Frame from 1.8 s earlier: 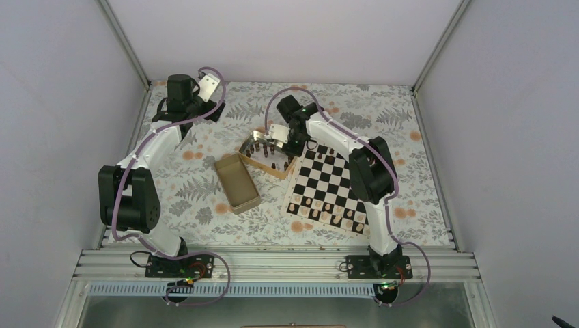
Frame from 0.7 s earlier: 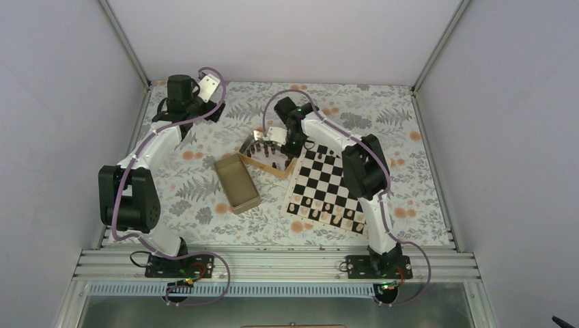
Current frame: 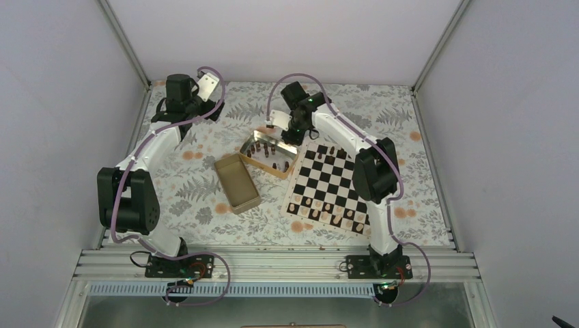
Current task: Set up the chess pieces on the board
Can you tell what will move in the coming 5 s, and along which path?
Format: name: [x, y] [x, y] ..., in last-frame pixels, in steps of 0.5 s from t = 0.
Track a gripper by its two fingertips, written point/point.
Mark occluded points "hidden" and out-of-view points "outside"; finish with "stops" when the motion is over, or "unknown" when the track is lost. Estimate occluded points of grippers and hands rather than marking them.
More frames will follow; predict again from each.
robot's right gripper: [286, 140]/[287, 138] [311, 124]/[312, 121] [359, 141]/[361, 140] [362, 152]/[364, 150] [362, 155]/[364, 154] [361, 156]/[363, 154] [360, 157]/[365, 154] [358, 128]/[364, 122] [293, 129]/[297, 121] [273, 145]/[275, 137] [271, 150]/[272, 141]

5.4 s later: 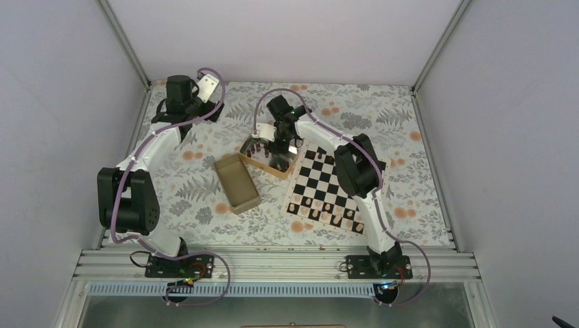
robot's right gripper: [271, 152]/[272, 144] [270, 152]/[272, 143] [271, 151]/[272, 145] [272, 150]/[273, 147] [302, 112]/[304, 109] [385, 136]/[388, 134] [382, 158]/[384, 157] [381, 159]/[384, 158] [382, 162]/[385, 161] [382, 162]/[384, 161] [380, 161]/[387, 158]

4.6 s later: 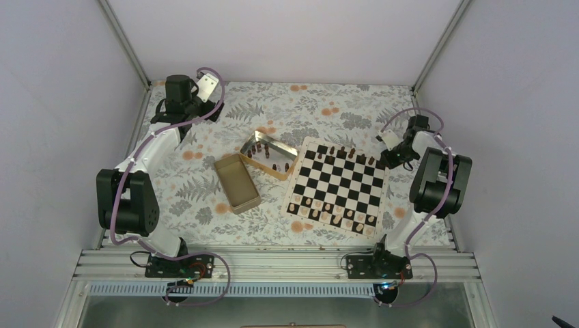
robot's right gripper: [381, 162]/[384, 161] [381, 155]/[389, 151] [302, 112]/[307, 102] [265, 148]/[268, 140] [265, 153]/[268, 145] [267, 156]/[269, 150] [265, 155]/[267, 149] [266, 153]/[267, 151] [270, 137]/[271, 135] [308, 126]/[309, 124] [314, 136]/[315, 134]

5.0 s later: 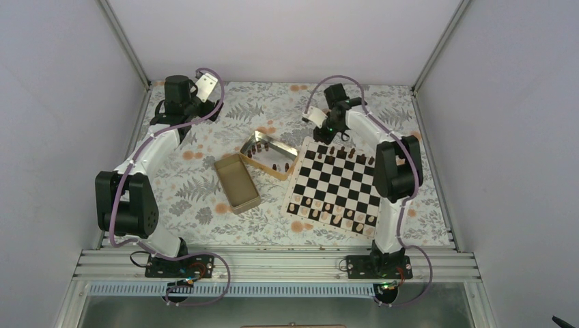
robot's right gripper: [316, 138]/[317, 137] [331, 153]/[333, 152] [336, 159]/[337, 157] [338, 157]/[340, 156] [338, 159]/[340, 158] [338, 162]/[340, 160] [338, 159]/[342, 156] [310, 132]/[315, 124] [273, 145]/[275, 137] [279, 159]/[282, 150] [283, 166]/[286, 158]

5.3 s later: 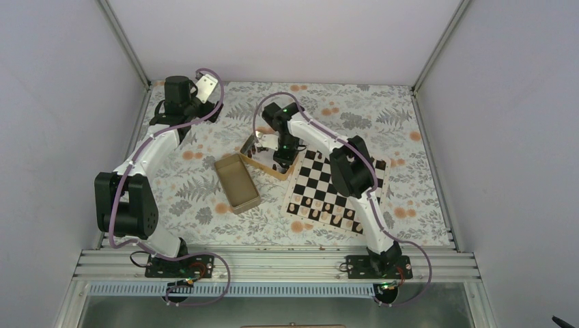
dark chess pawn: [287, 167] [287, 167] [287, 167] [286, 166] [286, 166] hidden hidden hidden [350, 163] stops
robot's right gripper: [284, 167]/[287, 158] [285, 166]/[288, 157] [286, 167]/[289, 159] [287, 167]/[288, 163] [283, 159]/[284, 156] [308, 144]/[309, 141] [350, 161]/[352, 158] [348, 161]/[350, 159] [349, 163]/[351, 161] [348, 165]/[352, 162] [336, 141]/[340, 136]

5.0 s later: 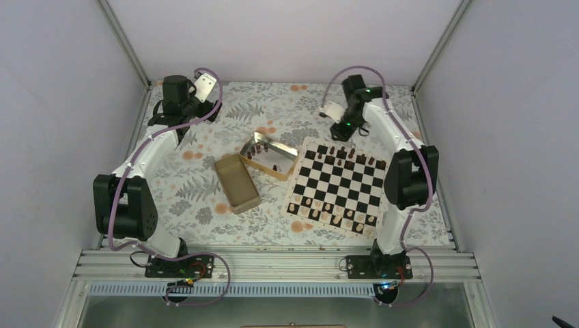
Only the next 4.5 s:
robot's right gripper: [333, 139]/[337, 134] [269, 138]/[272, 131] [254, 142]/[256, 133] [255, 146]/[258, 136] [256, 148]/[259, 136] [258, 148]/[259, 143] [258, 147]/[258, 144] [262, 136]/[263, 133] [266, 134]/[267, 131] [297, 137]/[298, 135]

